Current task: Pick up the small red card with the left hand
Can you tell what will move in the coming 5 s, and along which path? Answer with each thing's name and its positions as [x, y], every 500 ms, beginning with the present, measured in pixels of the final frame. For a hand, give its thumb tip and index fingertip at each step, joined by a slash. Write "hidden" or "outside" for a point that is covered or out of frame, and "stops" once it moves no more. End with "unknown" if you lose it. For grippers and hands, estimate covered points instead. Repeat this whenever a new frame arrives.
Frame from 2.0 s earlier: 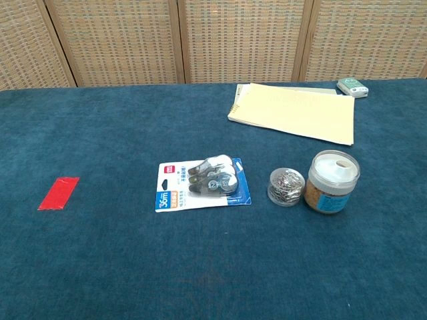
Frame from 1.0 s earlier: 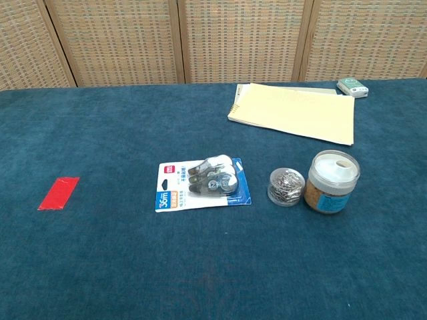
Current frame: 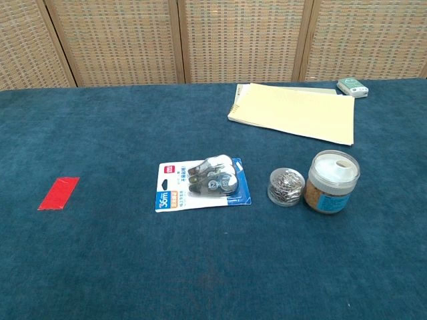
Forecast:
left robot hand: outside outside [3, 188]/[25, 122] [19, 200]/[46, 136] [32, 209]/[60, 146] [40, 210]/[68, 150] [47, 211]/[73, 151] [52, 208]/[77, 150] [56, 189]/[77, 137] [51, 189]/[71, 144] [47, 189]/[56, 171]

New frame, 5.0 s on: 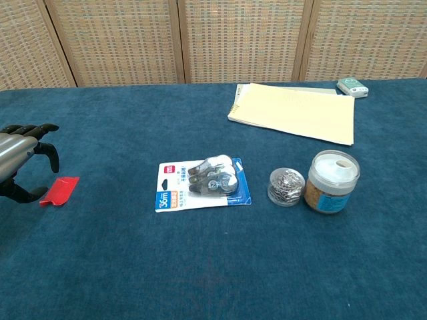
strip of red tape: [60, 191] [60, 191] [60, 191] [60, 191] [60, 191] [59, 191] [59, 190] [58, 185] [55, 169] [51, 144] [20, 156]
left robot hand: [47, 189]/[56, 171] [47, 196]/[54, 183] [48, 201]/[52, 189] [49, 201]/[53, 190] [50, 203]/[55, 193] [52, 204]/[55, 196] [53, 202]/[54, 198] [48, 189]/[49, 186] [41, 164]/[44, 157] [37, 135]/[45, 116] outside

